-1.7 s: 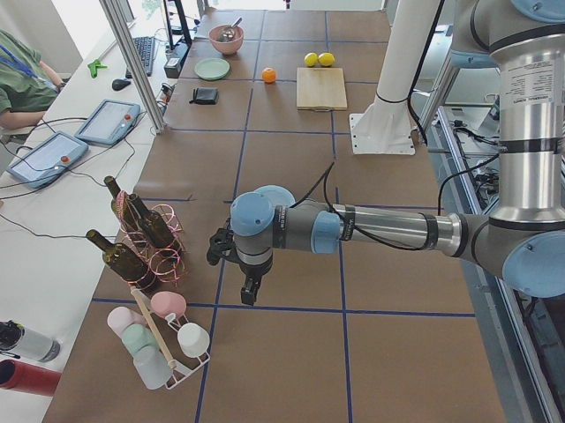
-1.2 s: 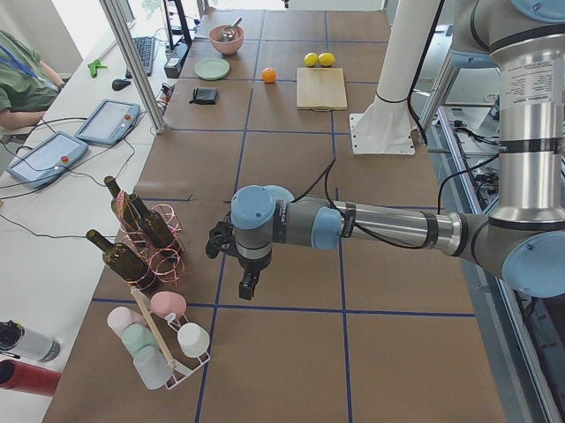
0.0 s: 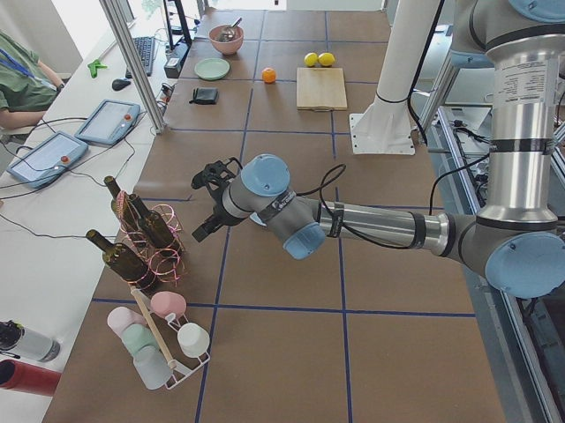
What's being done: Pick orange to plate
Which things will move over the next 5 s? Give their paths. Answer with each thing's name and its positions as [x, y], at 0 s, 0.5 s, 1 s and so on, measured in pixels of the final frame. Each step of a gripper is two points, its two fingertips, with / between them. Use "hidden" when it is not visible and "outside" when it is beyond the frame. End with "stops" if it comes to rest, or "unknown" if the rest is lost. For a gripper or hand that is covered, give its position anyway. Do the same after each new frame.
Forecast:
light blue plate: [270, 205] [270, 205] [270, 205] [270, 205] [270, 205] [267, 200] [261, 177] [251, 140] [258, 129] [266, 126] [266, 127]
robot's left gripper: [200, 234]/[225, 215] [221, 218]/[239, 198] [237, 225]/[247, 205] [248, 235]/[255, 216] [255, 233]/[260, 217] [258, 223]/[258, 222] [256, 197]/[257, 197] [245, 155]/[246, 155] [260, 136]/[260, 136] [264, 139]/[264, 139] [263, 145]/[263, 140]

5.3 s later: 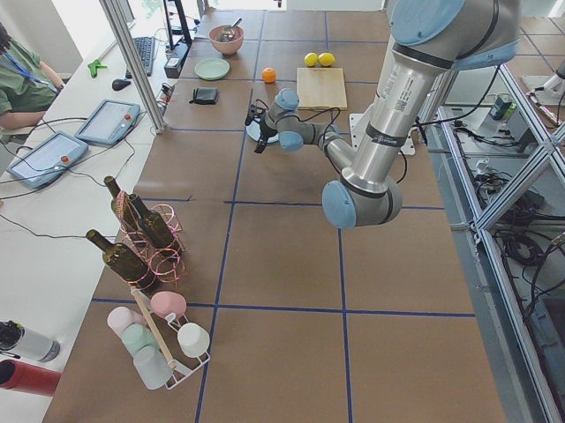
orange fruit: [268, 75] [268, 75] [268, 75] [268, 75] [268, 75] [268, 75] [268, 75] [268, 75] [268, 75] [266, 82] [264, 98]
robot's left gripper: [256, 151]/[261, 137] [226, 162]/[240, 149] [219, 220]/[235, 200] [233, 274]/[246, 248] [255, 302]/[266, 273] [254, 300]/[265, 271] stops
robot's right gripper: [278, 10]/[274, 3] [278, 10]/[274, 3] [278, 10]/[274, 3] [278, 9]/[274, 4] [270, 15]/[265, 9] [265, 48]/[262, 40] [263, 73]/[260, 64] [265, 81]/[262, 71] [267, 84]/[264, 76] [263, 87]/[261, 79] [262, 112]/[263, 103]

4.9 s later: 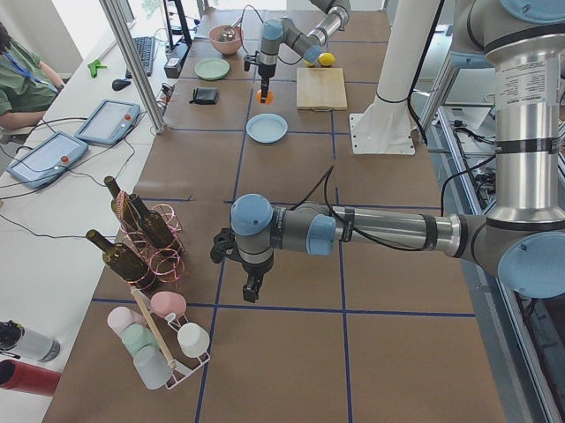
orange fruit: [264, 96] [265, 106] [265, 116] [266, 122] stops
robot's right gripper: [261, 105]/[262, 97] [269, 131]/[270, 121] [265, 132]/[266, 121] [261, 130]/[263, 118] [256, 123]/[259, 112] [248, 77]/[249, 67] [253, 35]/[249, 26] [272, 11]/[269, 2] [294, 7]/outside stops

